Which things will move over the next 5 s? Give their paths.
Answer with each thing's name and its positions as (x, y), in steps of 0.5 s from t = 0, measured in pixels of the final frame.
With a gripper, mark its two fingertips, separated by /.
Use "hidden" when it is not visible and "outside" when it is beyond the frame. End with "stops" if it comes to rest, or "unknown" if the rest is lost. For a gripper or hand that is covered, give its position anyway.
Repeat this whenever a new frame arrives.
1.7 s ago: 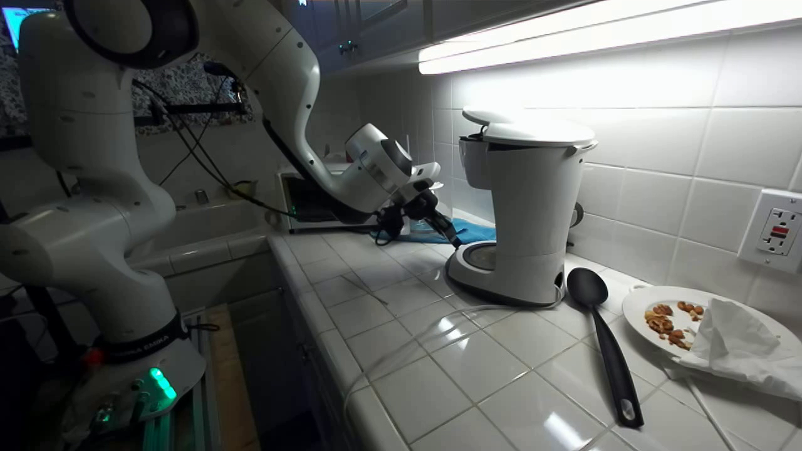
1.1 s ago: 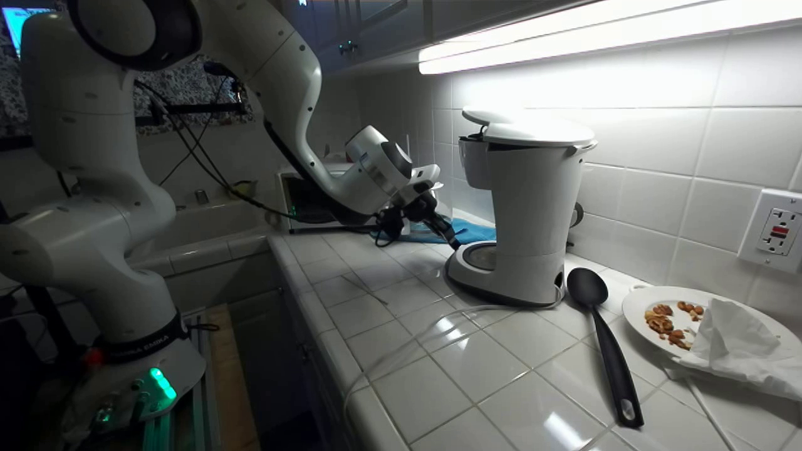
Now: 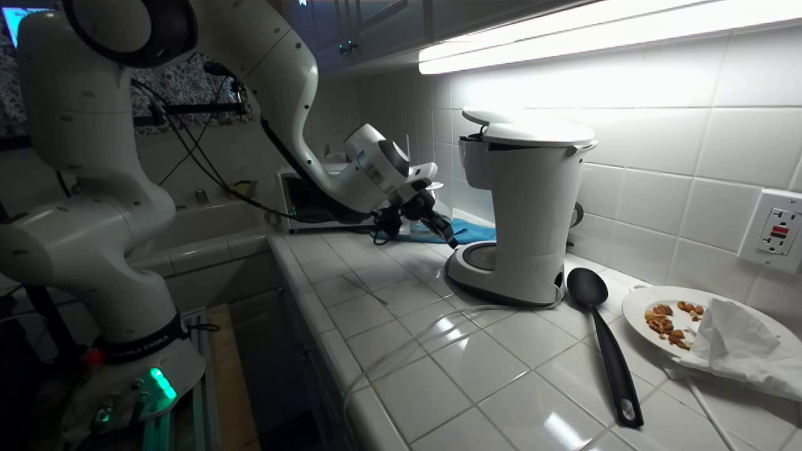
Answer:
gripper: (454, 246)/(454, 246) (455, 246)/(455, 246) (455, 247)/(454, 247) (452, 250)/(452, 250) (451, 255)/(451, 254) stops

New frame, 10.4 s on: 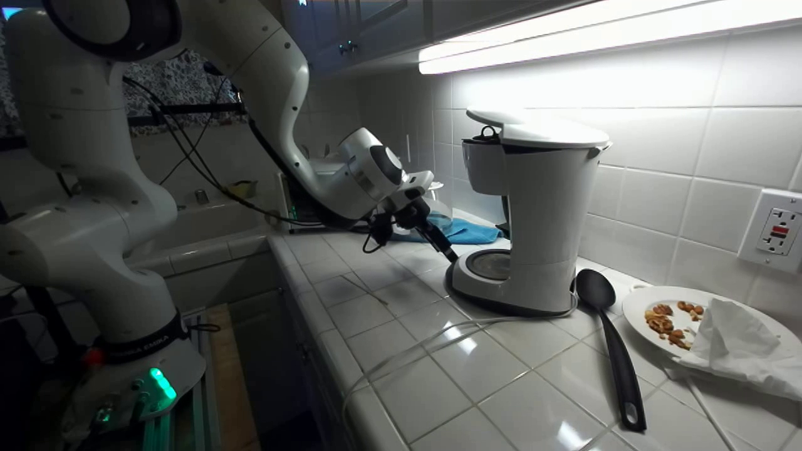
gripper: (453, 259)/(440, 250) (454, 258)/(443, 250) (456, 256)/(452, 253) (455, 253)/(455, 253) (456, 256)/(456, 256) (458, 257)/(458, 257) (461, 261)/(461, 261) (455, 258)/(452, 254) (433, 241)/(426, 232) (413, 221)/(402, 212) (394, 205)/(383, 199)

